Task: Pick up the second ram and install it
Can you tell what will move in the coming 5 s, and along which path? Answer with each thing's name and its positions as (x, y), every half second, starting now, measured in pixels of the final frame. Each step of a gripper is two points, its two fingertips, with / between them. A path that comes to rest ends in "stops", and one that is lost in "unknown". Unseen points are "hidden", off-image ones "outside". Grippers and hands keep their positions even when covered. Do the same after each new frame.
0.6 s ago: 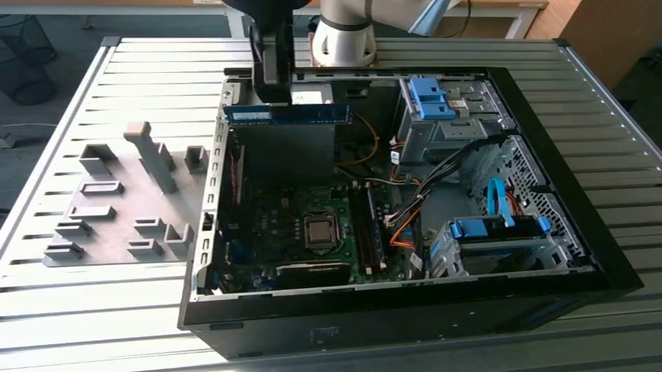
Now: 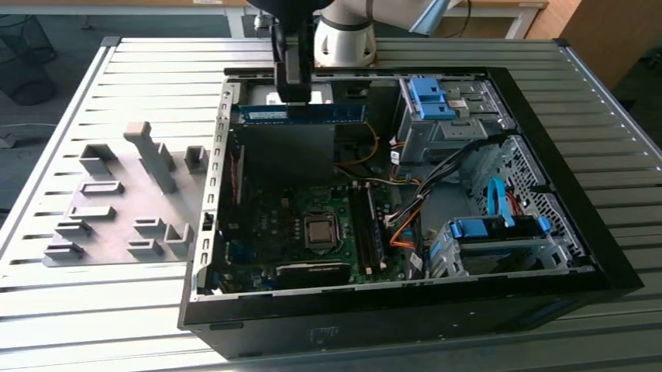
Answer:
blue RAM stick: (303, 115) (306, 115) (309, 114) (312, 114) (316, 114) (321, 114) (322, 114) (323, 114) (327, 114) (332, 114) (336, 114)
gripper: (296, 124)/(296, 127) (298, 124)/(298, 127) (300, 124)/(300, 126) (302, 124)/(302, 126) (306, 124)/(306, 126) (312, 123)/(312, 126) (313, 123)/(313, 126) (315, 123)/(315, 126) (319, 123)/(319, 126) (323, 123)/(323, 126) (329, 123)/(329, 125)

